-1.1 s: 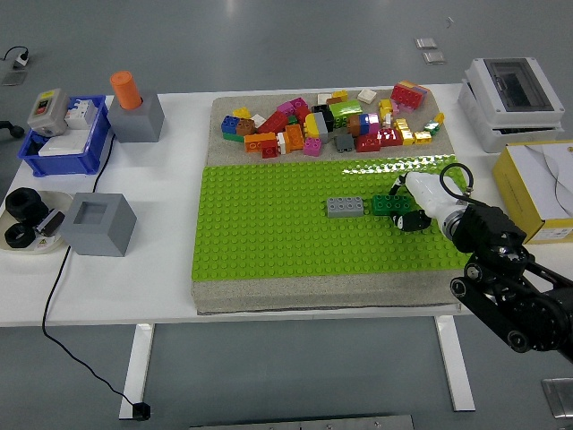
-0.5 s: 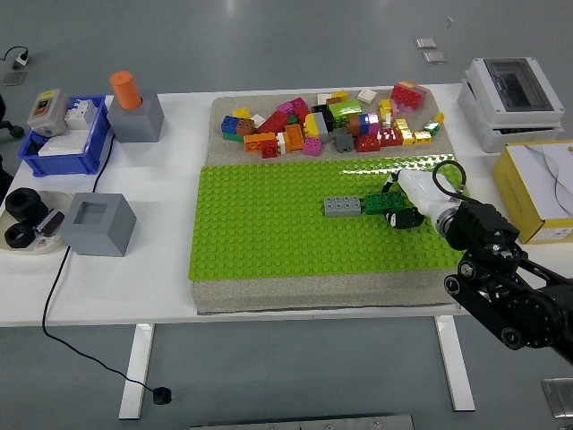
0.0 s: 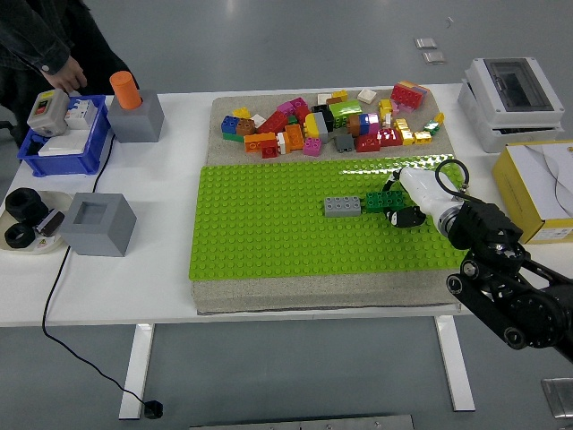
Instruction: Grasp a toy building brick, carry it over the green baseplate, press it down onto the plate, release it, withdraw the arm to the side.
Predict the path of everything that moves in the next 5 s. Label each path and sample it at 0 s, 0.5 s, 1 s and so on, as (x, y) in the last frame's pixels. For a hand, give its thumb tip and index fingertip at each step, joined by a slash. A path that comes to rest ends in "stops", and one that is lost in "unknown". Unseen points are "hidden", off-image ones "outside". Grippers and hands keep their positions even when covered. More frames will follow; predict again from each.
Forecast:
brown brick: (354, 125) (354, 125) (354, 125) (347, 112) (326, 71) (301, 14) (347, 51) (451, 181) (454, 206) stops
blue and pink brick stack: (369, 124) (369, 124) (369, 124) (369, 124) hidden (282, 10) (272, 9) (230, 33) (249, 56) (259, 107) (258, 107)
white and black robot hand: (387, 211)/(383, 191) (382, 212)/(379, 193) (381, 215)/(378, 194) (381, 215)/(378, 194) (381, 215)/(378, 193) (381, 214)/(376, 188) (377, 214)/(374, 184) (365, 223)/(375, 185) (352, 224)/(373, 196) stops
human hand on the left: (85, 84)/(78, 89) (119, 73)/(113, 82) (192, 90)/(185, 95) (201, 70)/(199, 79) (243, 41)/(240, 49) (287, 22)/(281, 30) (281, 18)/(270, 25) (238, 32)/(224, 38) (258, 49)/(243, 62) (235, 75)/(221, 85) (92, 3)/(88, 2)
human hand on the right: outside outside (295, 18)/(295, 30) (339, 57)/(340, 68) (328, 59)/(330, 79) (303, 5)/(294, 26) (347, 42)/(343, 61) (436, 153)/(451, 167) (396, 84)/(403, 94) (332, 51)/(334, 62) (208, 78)/(213, 82)

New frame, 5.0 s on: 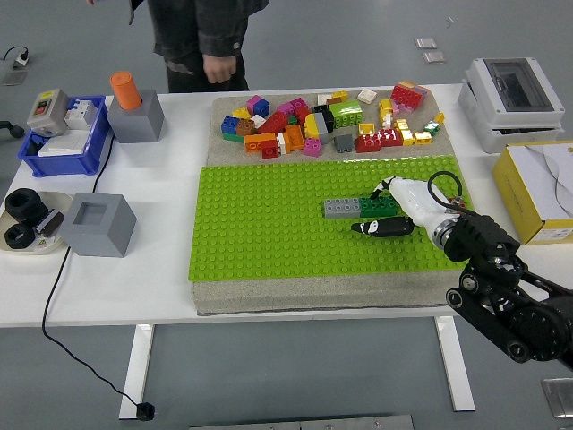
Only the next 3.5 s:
white and black robot hand: (351, 227)/(371, 198) (353, 216)/(374, 189) (361, 222)/(382, 200) (360, 225)/(380, 202) (361, 208)/(379, 187) (382, 178)/(400, 153) (431, 185)/(435, 150) (474, 179)/(460, 168)
human hand on the right: (208, 78)/(213, 82) (89, 88)/(81, 95) outside outside outside outside outside outside

